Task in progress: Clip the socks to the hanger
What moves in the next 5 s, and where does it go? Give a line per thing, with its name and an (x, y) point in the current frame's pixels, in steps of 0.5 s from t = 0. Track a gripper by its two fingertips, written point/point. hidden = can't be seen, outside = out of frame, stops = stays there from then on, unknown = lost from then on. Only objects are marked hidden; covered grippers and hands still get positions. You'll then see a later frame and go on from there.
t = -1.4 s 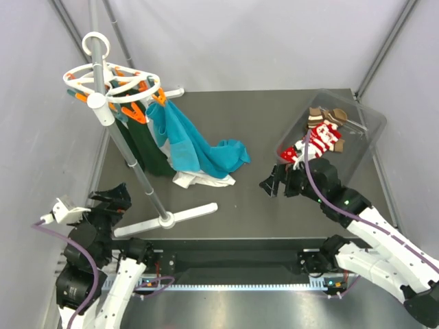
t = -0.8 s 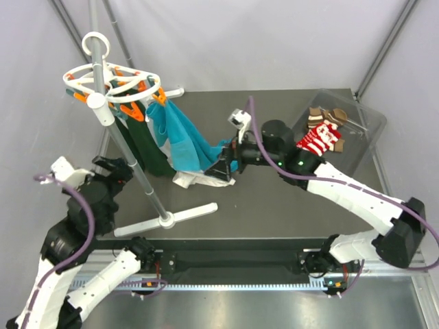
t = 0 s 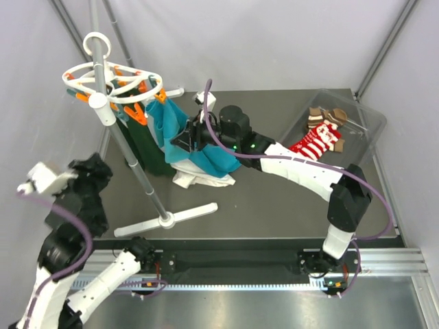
teal cloth: (191, 142) (194, 140) (197, 139) (200, 137) (199, 137) (195, 142) (195, 140) (194, 138) (190, 132) (182, 121) (184, 117)
dark green cloth: (143, 141) (142, 140) (142, 140) (142, 139) (142, 139) (143, 140) (140, 139) (138, 137) (135, 142) (132, 153) (131, 155)
robot's left gripper: (82, 165)/(95, 154) (98, 147)/(120, 133) (106, 155)/(127, 140) (111, 151)/(125, 135) (140, 137)/(144, 131) (145, 133)/(147, 137) (144, 135)/(148, 140) (137, 130)/(141, 129) (131, 131)/(134, 123) (136, 135)/(139, 128) (140, 141)/(144, 136)
robot's right gripper: (172, 140)/(179, 135) (185, 123)/(188, 121) (188, 114)/(190, 112) (189, 117)/(193, 114) (193, 124)/(203, 117) (206, 123)/(216, 110) (177, 132)/(186, 112) (169, 125)/(179, 116) (166, 69)/(169, 68) (166, 105)/(176, 103) (197, 108)/(213, 101)

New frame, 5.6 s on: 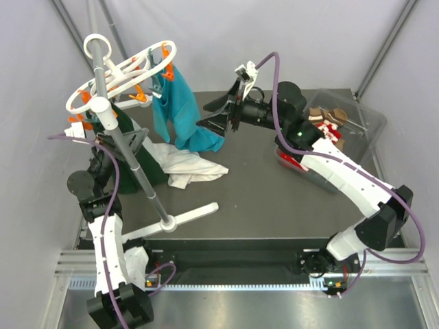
grey and white garment rack: (131, 143) (131, 143) (132, 144) (131, 143) (131, 143) (131, 143) (131, 143) (131, 143) (131, 143) (135, 141) (141, 138)
robot's left gripper: (145, 129)/(146, 128) (139, 120)/(138, 123) (129, 113)/(127, 117) (126, 107)/(126, 111) (126, 106)/(125, 110) (124, 105)/(124, 108) (124, 105)/(123, 107) (123, 103)/(122, 105) (123, 102)/(122, 103) (125, 100)/(127, 102) (133, 95)/(130, 100)
robot's right gripper: (196, 121)/(203, 107) (168, 112)/(172, 100) (151, 110)/(155, 100) (139, 110)/(145, 95) (135, 107)/(141, 96) (137, 110)/(142, 101) (139, 110)/(147, 97) (135, 101)/(143, 88) (132, 105)/(137, 96) (135, 109)/(137, 105) (137, 117)/(139, 113)

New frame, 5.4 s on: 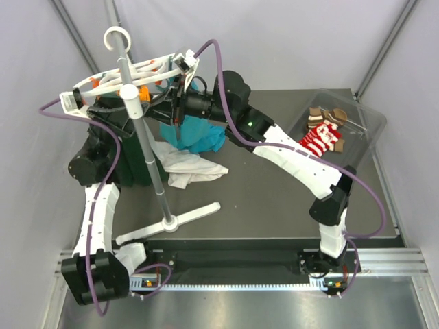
red and white striped sock: (316, 145) (316, 145) (316, 145) (316, 145) (316, 145) (316, 145) (316, 145) (305, 142) (292, 139) (267, 141) (210, 149)
robot's left gripper: (149, 94)/(146, 101) (144, 92)/(143, 100) (143, 91)/(142, 94) (141, 90)/(141, 90) (139, 92)/(139, 92) stops
robot's right gripper: (140, 113)/(142, 110) (142, 114)/(143, 111) (142, 115)/(143, 112) (145, 129)/(153, 115) (207, 117)/(225, 104) (312, 121)/(324, 129) (325, 130)/(334, 137) (327, 131)/(330, 133) (330, 124)/(330, 124) (274, 123)/(274, 123) (204, 150)/(204, 150)

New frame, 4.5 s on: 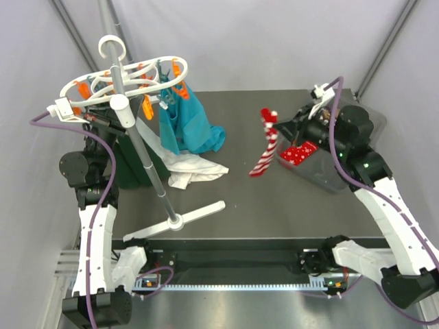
white round clip hanger: (123, 79) (123, 79) (123, 80) (123, 80) (123, 80) (125, 79) (127, 77) (127, 77) (129, 76) (131, 70) (133, 67)
red and white striped sock: (267, 141) (210, 149) (173, 145) (169, 138) (165, 134) (172, 139) (159, 127) (160, 117) (170, 101) (172, 94) (168, 96)
teal cloth: (188, 123) (188, 123) (188, 123) (188, 123) (188, 123) (188, 121) (189, 120) (188, 119) (184, 115) (176, 112) (176, 112)
dark green cloth: (134, 151) (134, 151) (134, 151) (134, 151) (134, 151) (134, 154) (133, 156) (133, 157) (134, 159) (140, 162) (142, 167)
robot's left gripper: (140, 94)/(140, 94) (140, 95)/(140, 95) (140, 96)/(140, 96) (140, 96)/(140, 96) (140, 97)/(140, 97) (141, 101)/(145, 101) (134, 112)/(138, 109) (129, 132)/(133, 130) (97, 155)/(103, 151) (120, 126)/(126, 124) (128, 117)/(133, 115)
robot's right gripper: (274, 124)/(274, 123) (204, 150)/(204, 150) (174, 133)/(174, 133) (167, 123)/(167, 123) (163, 119)/(163, 119) (161, 115)/(161, 115) (160, 115)/(161, 114) (162, 108)/(162, 107) (177, 80)/(177, 80) (184, 75)/(185, 75) (186, 78)/(193, 75)

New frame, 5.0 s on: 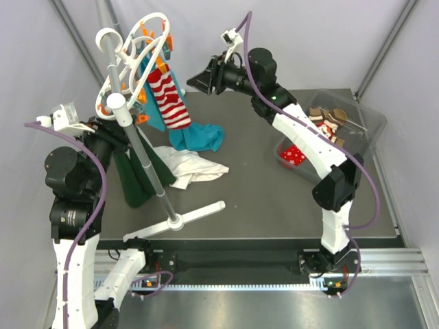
red and white striped sock: (167, 96) (165, 99) (165, 100) (167, 99) (165, 99) (165, 97) (171, 105) (171, 103) (171, 108) (169, 105) (171, 109)
robot's left gripper: (127, 117)/(133, 114) (125, 118)/(131, 115) (125, 118)/(131, 116) (125, 119)/(131, 117) (124, 120)/(130, 119) (110, 144)/(119, 140) (136, 128)/(144, 127) (140, 119)/(149, 116) (135, 114)/(144, 108) (140, 111)/(145, 107) (144, 106)/(147, 103)
robot's right gripper: (188, 81)/(195, 77) (169, 113)/(175, 99) (150, 120)/(155, 105) (138, 108)/(143, 92) (134, 106)/(136, 101) (139, 112)/(140, 108) (146, 115)/(148, 111) (148, 118)/(149, 114) (147, 120)/(148, 116) (147, 121)/(148, 118) (146, 125)/(146, 122)

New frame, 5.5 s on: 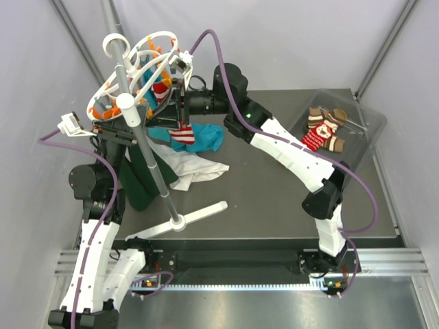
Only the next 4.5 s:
white round clip hanger: (131, 75) (127, 76) (120, 77) stops
red and white striped sock: (173, 113) (170, 112) (161, 114) stops
red sock with bear face: (308, 144) (308, 144) (308, 144) (308, 144) (308, 144) (310, 144) (302, 138) (284, 125) (238, 139) (198, 145)
robot's left gripper: (145, 102)/(146, 101) (144, 100)/(144, 100) (136, 102)/(137, 100) (136, 103)/(137, 101) (137, 104)/(138, 102) stops
robot's right gripper: (145, 124)/(145, 122) (145, 131)/(148, 116) (208, 109)/(226, 96) (315, 120)/(332, 126) (320, 134)/(330, 141) (327, 135)/(327, 135) (327, 105)/(327, 105) (301, 96)/(301, 96) (236, 126)/(236, 126) (191, 127)/(191, 126)

